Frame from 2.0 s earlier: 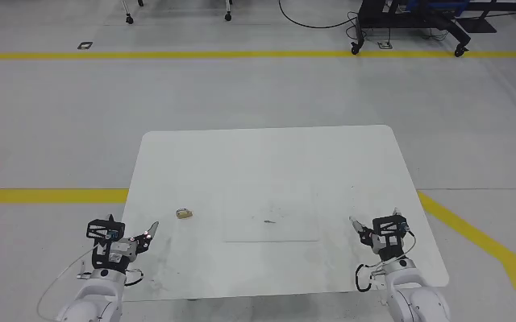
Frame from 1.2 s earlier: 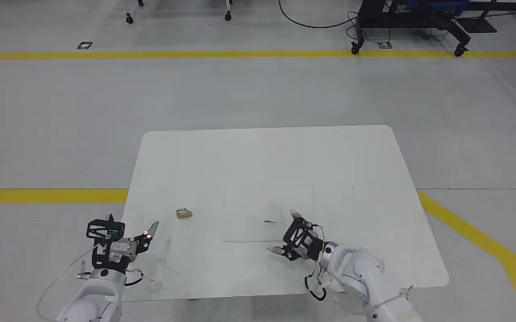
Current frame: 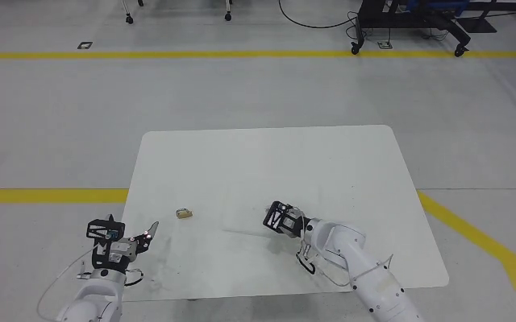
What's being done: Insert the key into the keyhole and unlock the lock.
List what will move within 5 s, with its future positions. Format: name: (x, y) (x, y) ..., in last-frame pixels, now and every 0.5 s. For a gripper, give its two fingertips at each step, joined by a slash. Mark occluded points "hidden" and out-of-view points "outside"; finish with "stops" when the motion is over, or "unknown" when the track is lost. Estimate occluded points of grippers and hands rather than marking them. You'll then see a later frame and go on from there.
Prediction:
small silver key: (270, 212) (275, 208) (272, 213) (279, 206) (287, 196) (284, 199) (281, 201) (277, 203) (276, 204) stops
robot's left gripper: (108, 217)/(160, 224) (108, 217)/(160, 224) (170, 192)/(209, 228) (223, 188)/(249, 228) (211, 192)/(246, 221) (244, 208)/(256, 228) (268, 210)/(271, 217) (276, 213)/(279, 217) (274, 210)/(275, 212) (272, 209)/(275, 214) (272, 209)/(277, 217)
robot's right gripper: (265, 212)/(265, 212) (271, 207)/(271, 206) (266, 215)/(266, 215) (270, 209)/(270, 209) (296, 185)/(296, 185) (286, 194)/(286, 194) (282, 194)/(282, 194) (279, 198)/(279, 198) (280, 197)/(280, 197) (278, 201)/(278, 200) (274, 203)/(275, 203)

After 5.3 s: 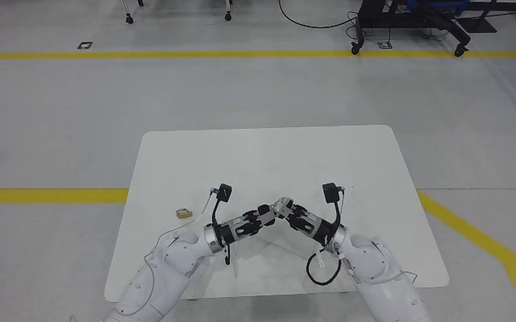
small silver key: (273, 208) (272, 216) (275, 228) (279, 234) (280, 234) (280, 233) (282, 227) (282, 217) (281, 213) (280, 213) (280, 217)
robot's left gripper: (275, 212)/(275, 212) (272, 213)/(272, 213) (279, 239)/(279, 240) (281, 239)/(281, 240) (281, 239)/(281, 239) (281, 238)/(281, 239) (272, 230)/(278, 243) (268, 218)/(274, 231) (274, 216)/(278, 221) stops
robot's right gripper: (273, 205)/(273, 205) (282, 201)/(282, 201) (280, 223)/(283, 214) (278, 230)/(279, 226) (277, 234)/(277, 230) (278, 233)/(278, 233) (281, 228)/(281, 228) (284, 207)/(284, 207) (283, 207)/(283, 207) (283, 208)/(283, 208) (283, 219)/(284, 219)

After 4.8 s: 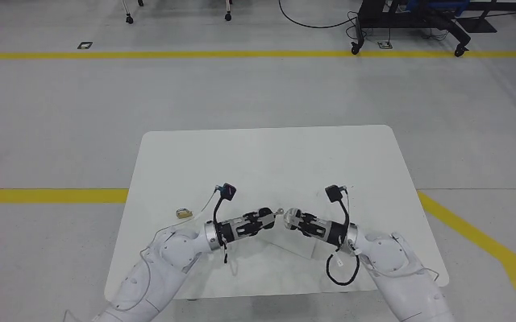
small silver key: (279, 213) (281, 222) (282, 227) (281, 227) (287, 213) (285, 211) (289, 204) stops
robot's left gripper: (275, 215)/(275, 216) (277, 227)/(277, 227) (279, 229)/(279, 229) (275, 225)/(276, 226) (249, 201)/(261, 221) (156, 186)/(183, 213) (152, 185)/(181, 213) (175, 189)/(190, 229) (182, 202)/(187, 227) (183, 204)/(186, 220) (184, 209)/(184, 210)
robot's right gripper: (283, 216)/(283, 216) (285, 220)/(286, 218) (282, 225)/(282, 225) (281, 229)/(281, 229) (287, 214)/(287, 214) (287, 209)/(287, 209) (291, 205)/(291, 205) stops

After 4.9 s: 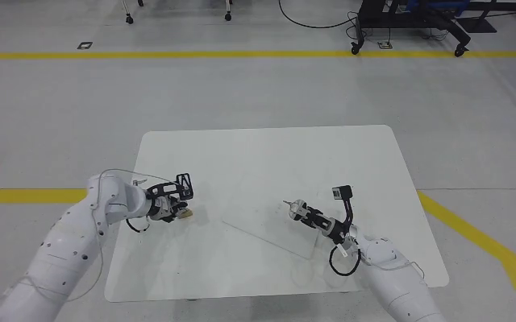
small silver key: (289, 204) (289, 204) (289, 204) (283, 188) (276, 172) (276, 163) (286, 164) (293, 165) (289, 168) (265, 184) (267, 186)
brass padlock: (184, 213) (191, 196) (199, 178) (221, 182) (243, 187) (251, 185) (236, 174) (225, 165) (231, 159) (250, 155) (249, 160)
robot's left gripper: (184, 210)/(184, 211) (185, 204)/(185, 204) (196, 173)/(196, 173) (230, 188)/(230, 188) (250, 185)/(250, 185) (255, 184)/(255, 184) (249, 170)/(249, 170) (231, 153)/(231, 153) (238, 147)/(237, 146) (256, 145)/(255, 145) (254, 148)/(254, 147)
robot's right gripper: (291, 205)/(291, 205) (291, 205)/(291, 205) (291, 205)/(291, 205) (286, 181)/(286, 181) (283, 163)/(283, 163) (266, 169)/(266, 169) (274, 176)/(273, 176) (296, 170)/(296, 170) (291, 172)/(290, 172) (264, 188)/(264, 187) (266, 191)/(267, 190)

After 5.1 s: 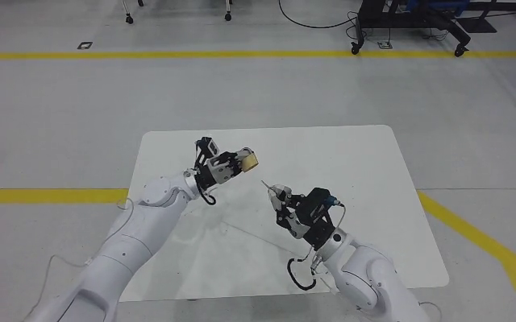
small silver key: (267, 186) (272, 192) (268, 201) (265, 207) (268, 205) (269, 204) stops
brass padlock: (248, 161) (254, 182) (257, 185) (260, 187) (261, 191) (261, 193) (262, 195) stops
robot's left gripper: (254, 151)/(254, 151) (258, 177)/(258, 176) (262, 178)/(262, 177) (264, 184)/(264, 184) (264, 188)/(265, 188) (264, 190)/(264, 189) stops
robot's right gripper: (266, 191)/(267, 190) (273, 196)/(273, 196) (264, 212)/(264, 211) (268, 209)/(268, 209) (271, 205)/(271, 204) (271, 205)/(271, 204) (270, 206)/(270, 205) (271, 205)/(271, 204) (274, 202)/(274, 202) (272, 204)/(272, 204) (275, 203)/(274, 199)

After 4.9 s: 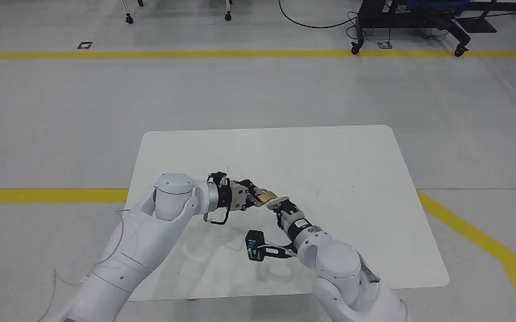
small silver key: (271, 201) (272, 200) (272, 201) (270, 197) (272, 197) (266, 184) (265, 179) (265, 179) (265, 179) stops
brass padlock: (265, 196) (264, 196) (264, 195) (262, 192) (264, 191) (259, 175) (257, 169) stops
robot's left gripper: (267, 193)/(267, 193) (266, 193)/(266, 193) (266, 192)/(266, 192) (264, 190)/(264, 189) (265, 188)/(265, 187) (266, 162)/(266, 162) (260, 157)/(260, 157) (260, 159)/(260, 159) (259, 159)/(259, 159) (260, 161)/(260, 161) (253, 156)/(253, 156)
robot's right gripper: (274, 202)/(274, 201) (277, 207)/(276, 195) (275, 202)/(275, 202) (275, 207)/(276, 191) (278, 216)/(280, 192) (277, 197)/(282, 188) (268, 217)/(299, 171) (263, 190)/(275, 170) (263, 181)/(264, 179) (261, 183)/(262, 182) (264, 185)/(264, 184)

